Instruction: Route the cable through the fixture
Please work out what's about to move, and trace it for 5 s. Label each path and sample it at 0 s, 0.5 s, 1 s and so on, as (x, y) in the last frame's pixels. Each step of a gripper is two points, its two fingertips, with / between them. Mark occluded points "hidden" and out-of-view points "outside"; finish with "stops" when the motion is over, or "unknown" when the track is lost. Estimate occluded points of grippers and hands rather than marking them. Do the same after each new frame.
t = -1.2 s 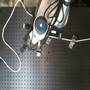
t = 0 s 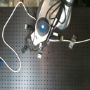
white cable: (30, 35) (31, 35) (31, 35) (31, 36) (32, 36) (31, 35) (31, 35) (31, 35) (31, 36) (31, 36) (31, 37)
robot's right gripper: (44, 36)/(45, 35) (46, 35)/(46, 35) (45, 33)/(46, 32) (47, 34)/(48, 33) (50, 33)/(50, 32) (47, 32)/(47, 32) (47, 32)/(47, 32) (47, 34)/(47, 33) (46, 34)/(46, 33) (46, 35)/(46, 34) (46, 39)/(46, 38)

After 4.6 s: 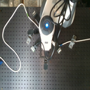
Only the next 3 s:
robot's right gripper: (46, 36)/(46, 35) (46, 39)/(46, 38) (46, 38)/(45, 37) (46, 38)/(46, 37) (46, 38)/(46, 37) (45, 38)/(45, 37) (43, 37)/(43, 36)

